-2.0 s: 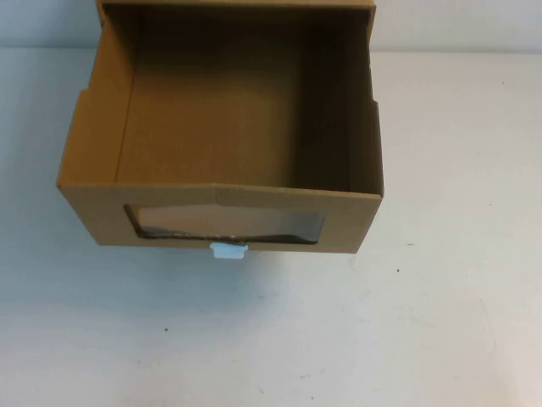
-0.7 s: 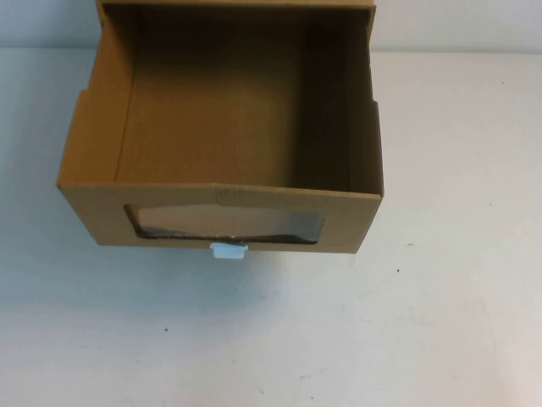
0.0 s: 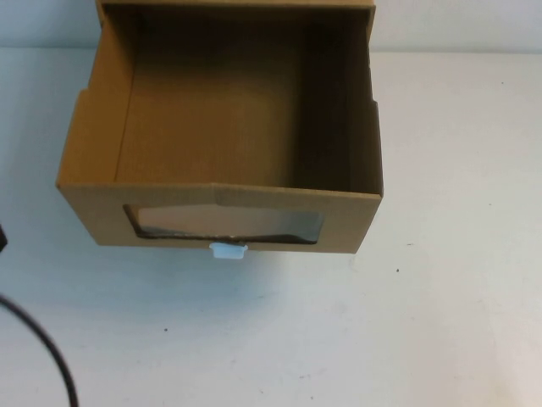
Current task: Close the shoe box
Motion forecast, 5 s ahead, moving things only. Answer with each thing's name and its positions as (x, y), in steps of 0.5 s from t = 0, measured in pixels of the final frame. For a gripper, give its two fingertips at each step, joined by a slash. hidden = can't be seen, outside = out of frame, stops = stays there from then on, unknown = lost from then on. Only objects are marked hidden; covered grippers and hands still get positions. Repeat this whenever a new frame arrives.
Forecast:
brown cardboard shoe box drawer: (225, 133) (225, 133) (225, 133) (227, 135) (228, 136) (228, 136) (228, 136) (229, 132) (233, 119) (236, 104) (237, 98)
right gripper: outside outside outside outside (535, 325)/(529, 345) (465, 267)/(463, 288) (319, 226)/(325, 248) (196, 233)/(205, 254) (197, 180)/(205, 199) (228, 133)/(234, 152) (235, 109)/(241, 129)

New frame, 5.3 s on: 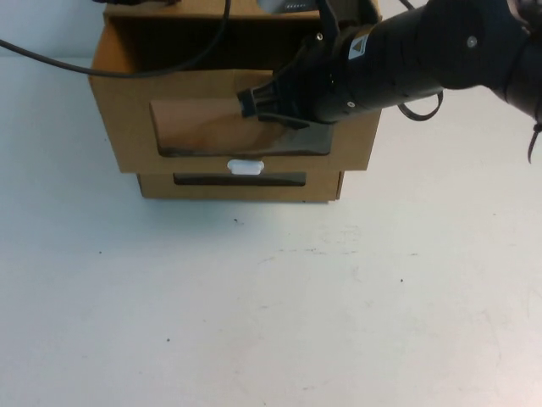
brown cardboard shoe box drawer: (237, 94) (239, 76) (239, 72) (237, 67) (237, 66) (237, 64) (236, 57) (239, 63) (235, 56) stops
right gripper: (239, 95)/(245, 114) (231, 51)/(236, 70) (225, 26)/(230, 45) (218, 18)/(225, 39) (225, 20)/(230, 42) (236, 20)/(240, 40) (248, 14)/(254, 31) (259, 10)/(265, 28) outside outside outside

